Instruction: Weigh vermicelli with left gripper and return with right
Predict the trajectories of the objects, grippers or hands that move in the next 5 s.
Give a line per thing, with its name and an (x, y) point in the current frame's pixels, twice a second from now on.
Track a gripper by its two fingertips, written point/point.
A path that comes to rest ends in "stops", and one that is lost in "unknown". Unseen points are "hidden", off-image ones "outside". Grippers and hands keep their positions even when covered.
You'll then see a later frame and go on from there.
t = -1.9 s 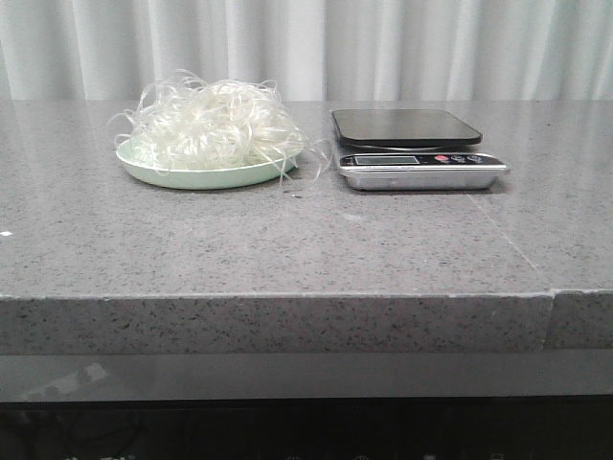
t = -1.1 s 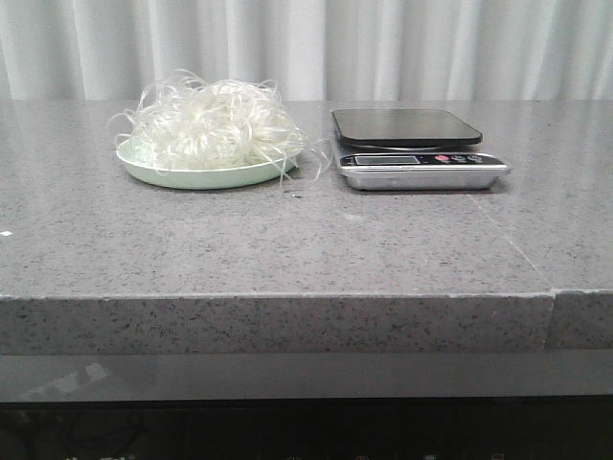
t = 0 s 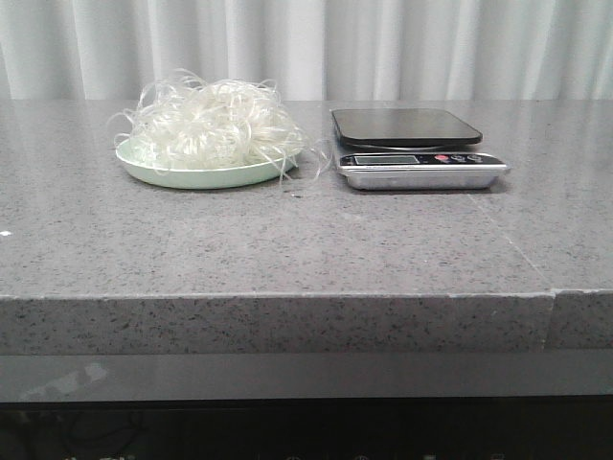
white vermicelli bundle: (215, 128) (215, 128) (215, 128) (215, 128) (215, 128) (216, 129) (219, 130) (222, 128) (216, 73) (323, 19) (413, 26)
left gripper: outside outside outside outside outside (123, 91)/(182, 96) (167, 132)/(209, 135) (183, 124)/(202, 122) outside outside outside

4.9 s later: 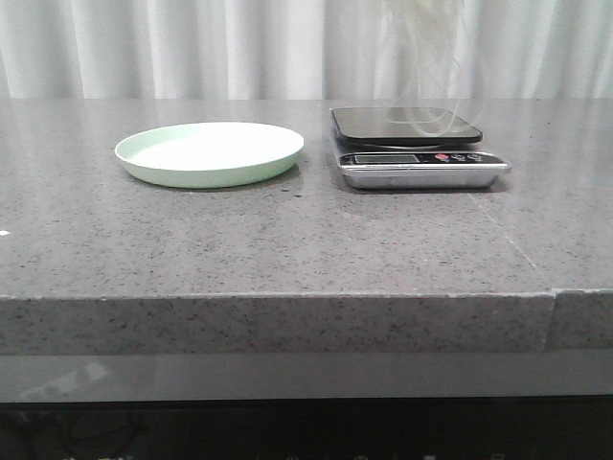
white vermicelli bundle: (420, 10) (390, 79) (371, 87) (363, 91) stops
right gripper: outside outside outside outside outside outside outside outside outside (400, 28)/(456, 33) (383, 63)/(433, 66)

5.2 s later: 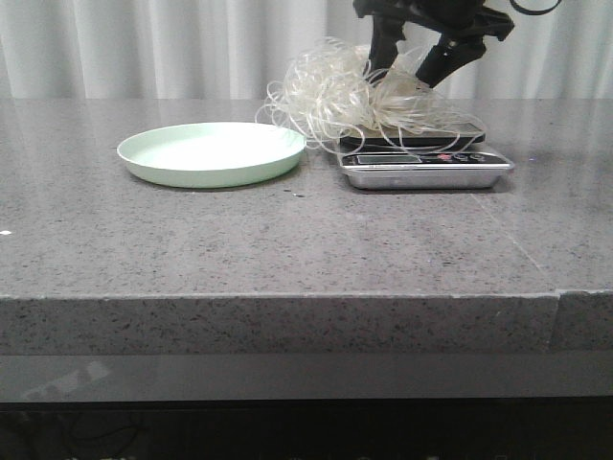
white vermicelli bundle: (362, 95) (360, 97) (366, 78) (304, 40) (214, 45) (197, 103) (214, 121) (218, 126) stops
right gripper: (374, 83)/(420, 85) (385, 87)/(401, 88) outside outside outside (175, 52)/(195, 54) (183, 39)/(227, 42) outside outside outside outside

